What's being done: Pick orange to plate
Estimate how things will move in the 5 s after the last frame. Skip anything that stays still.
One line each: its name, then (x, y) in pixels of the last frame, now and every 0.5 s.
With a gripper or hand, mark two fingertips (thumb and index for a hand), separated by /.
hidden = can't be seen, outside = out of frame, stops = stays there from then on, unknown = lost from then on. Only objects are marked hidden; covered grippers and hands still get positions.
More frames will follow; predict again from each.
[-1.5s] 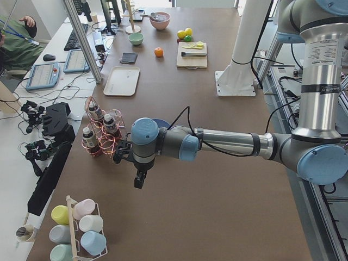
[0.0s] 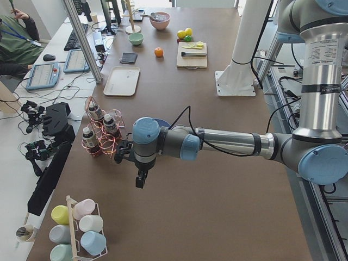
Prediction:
hand on the right: (12, 13)/(14, 10) (13, 14)/(15, 12) (14, 16)/(16, 14) (15, 18)/(16, 15) (13, 16)/(15, 14) (11, 15)/(14, 14) (10, 15)/(13, 14) (9, 18)/(12, 17) stops
robot's left gripper: (142, 184)/(148, 165) (142, 184)/(148, 165) (142, 184)/(148, 165) (142, 184)/(148, 165) (142, 185)/(148, 166) (141, 185)/(148, 166) (142, 185)/(148, 166) (134, 183)/(143, 165) (128, 181)/(137, 163) (129, 173)/(135, 156) (139, 160)/(143, 144)
robot's right gripper: (170, 3)/outside (170, 3)/outside (170, 3)/outside (170, 3)/outside (170, 3)/outside (170, 3)/outside (170, 3)/outside (170, 3)/outside (168, 3)/outside (163, 8)/(164, 4) (161, 16)/(162, 12)

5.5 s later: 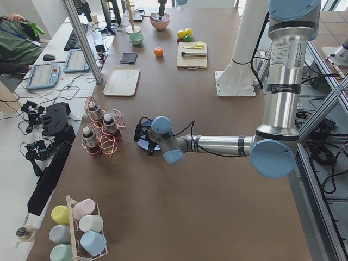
blue plate: (154, 134) (154, 134) (155, 133) (158, 130) (153, 109) (152, 89) (162, 77) (167, 76) stops
robot's left gripper: (149, 152)/(152, 138) (152, 155)/(154, 142) (155, 149)/(155, 144) (154, 143)/(155, 142) (149, 123)/(149, 122) (153, 101)/(153, 100) (164, 87)/(164, 87) (171, 86)/(171, 86) (173, 90)/(172, 86) (174, 93)/(172, 82) (174, 93)/(172, 82)
robot's right gripper: (160, 21)/(162, 17) (160, 23)/(162, 19) (159, 23)/(161, 19) (159, 23)/(161, 19) (160, 24)/(161, 21) (159, 32)/(160, 27) (157, 42)/(159, 37) (156, 47)/(157, 42) (156, 50)/(157, 45) (158, 54)/(159, 48) (158, 55)/(159, 49)

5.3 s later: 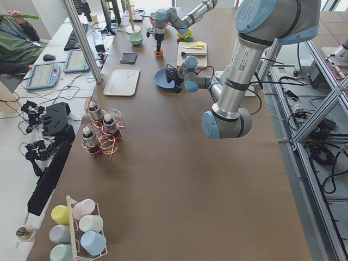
orange fruit: (159, 52) (158, 54) (158, 57) (161, 62) (167, 69) (172, 76) stops
hand on the right: (9, 15)/(11, 13) (9, 16)/(11, 14) (10, 18)/(11, 15) (9, 19)/(11, 16) (8, 20)/(11, 17) (8, 20)/(11, 18) stops
robot's left gripper: (173, 93)/(171, 82) (168, 92)/(166, 80) (155, 100)/(157, 89) (148, 114)/(152, 104) (150, 132)/(153, 120) (149, 138)/(152, 126) (150, 140)/(152, 127) (148, 142)/(150, 129) (140, 172)/(147, 157) (144, 185)/(151, 166) (145, 189)/(151, 170)
robot's right gripper: (157, 55)/(158, 49) (155, 55)/(156, 50) (154, 56)/(155, 51) (160, 67)/(161, 62) (169, 76)/(169, 71) (171, 79)/(171, 74) (169, 79)/(169, 72) (161, 68)/(162, 61) (155, 34)/(155, 28) (159, 10)/(158, 4) (168, 1)/outside

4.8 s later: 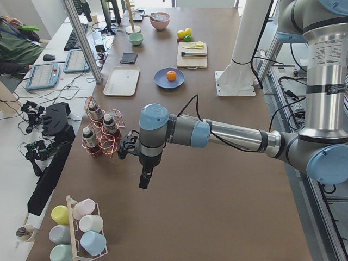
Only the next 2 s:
hand on the left: (29, 65)/(32, 66) (30, 64)/(33, 65) (28, 63)/(33, 62) (10, 52)/(20, 50) (11, 50)/(21, 51)
hand on the right: (5, 20)/(8, 19) (6, 20)/(9, 19) (7, 20)/(11, 20) (10, 21)/(13, 24) (13, 22)/(14, 25)
robot's left gripper: (145, 187)/(151, 168) (146, 191)/(152, 172) (148, 194)/(154, 175) (149, 196)/(154, 176) (150, 192)/(155, 173)
robot's right gripper: (164, 3)/outside (172, 0)/outside stops

